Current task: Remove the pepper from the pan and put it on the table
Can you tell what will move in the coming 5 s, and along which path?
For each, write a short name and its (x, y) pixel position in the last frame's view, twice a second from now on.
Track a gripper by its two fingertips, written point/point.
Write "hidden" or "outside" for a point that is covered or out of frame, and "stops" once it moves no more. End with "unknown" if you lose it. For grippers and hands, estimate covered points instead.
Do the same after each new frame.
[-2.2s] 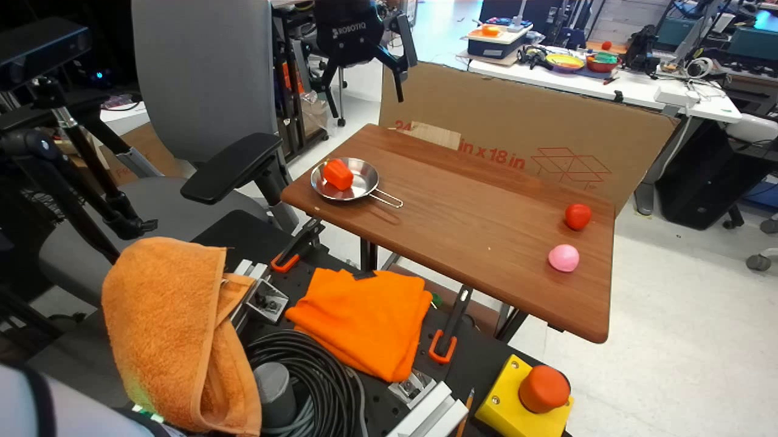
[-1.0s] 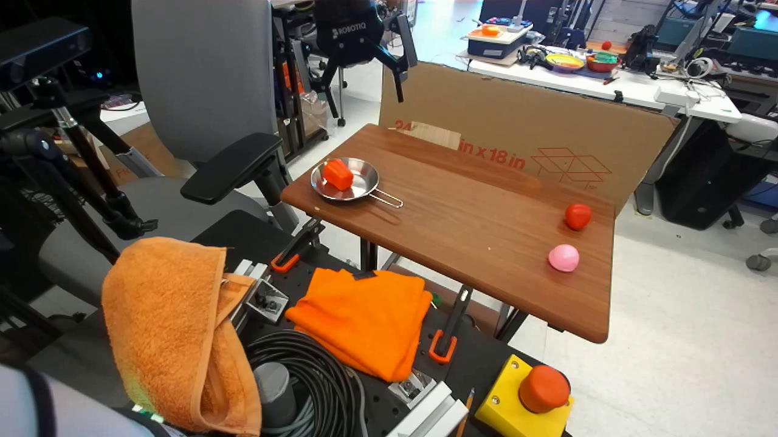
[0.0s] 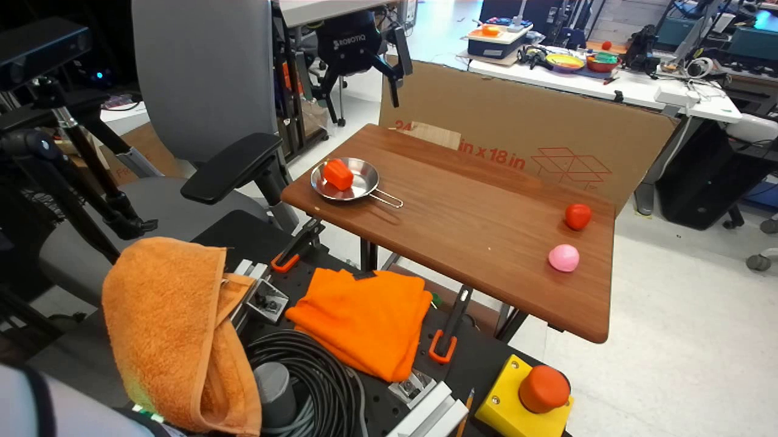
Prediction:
gripper: (394, 104)/(339, 119) (384, 103)/(336, 118) (380, 110)/(333, 124) (378, 116)/(333, 129) (369, 129)/(326, 141) (358, 133)/(317, 146) (362, 134)/(319, 146) (364, 136)/(321, 147) (368, 139)/(325, 150) (374, 147)/(331, 157) (369, 147)/(327, 158)

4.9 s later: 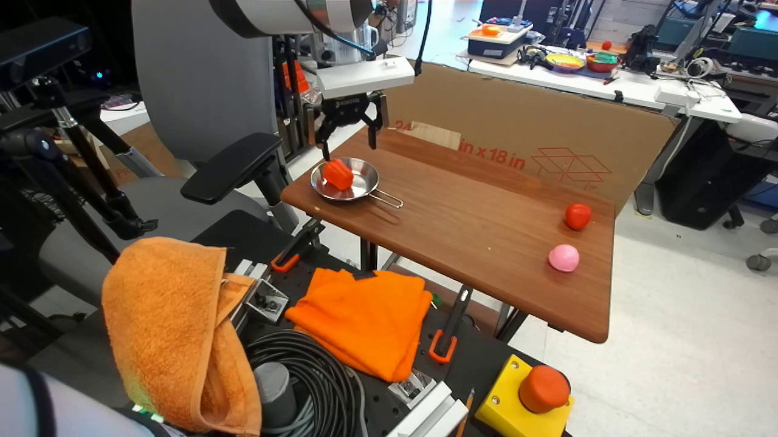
orange-red bell pepper: (338, 175) (338, 175) (338, 175) (338, 175) (338, 175) (338, 175) (338, 175) (338, 175) (337, 175) (337, 172) (341, 159)
gripper: (371, 147)/(329, 158) (365, 149)/(324, 161) (364, 151)/(323, 162) (364, 152)/(324, 164) (364, 157)/(326, 170) (359, 157)/(323, 170) (355, 155)/(319, 168) (350, 162)/(323, 172) (346, 166)/(329, 172) (346, 165)/(329, 171) (349, 152)/(332, 158)

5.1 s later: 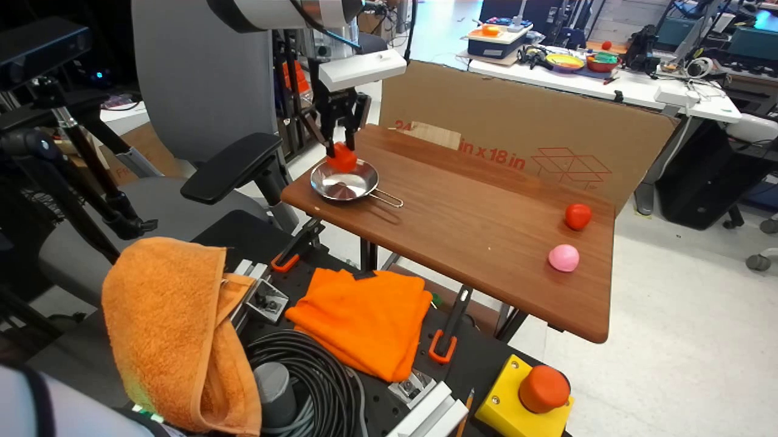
orange-red bell pepper: (342, 158) (362, 147) (384, 148) (398, 154) (414, 163) (429, 173) (432, 180) (433, 188) (434, 200) (438, 207) (441, 207)
gripper: (350, 149)/(333, 155) (371, 137)/(352, 142) (394, 140)/(373, 144) (412, 147)/(391, 148) (431, 159)/(409, 158) (443, 170)/(420, 166) (445, 174)/(423, 170) (445, 187)/(423, 182) (447, 198)/(425, 192) (450, 204)/(428, 197) (455, 204)/(423, 194)

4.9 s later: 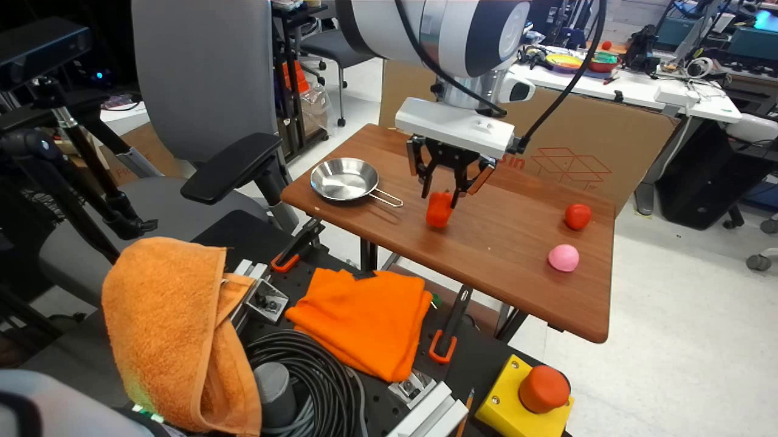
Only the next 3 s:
orange-red bell pepper: (439, 210) (448, 197) stops
gripper: (451, 204)/(426, 196) (464, 202)/(417, 187) (463, 196)/(415, 184) (458, 178)/(409, 170) stops

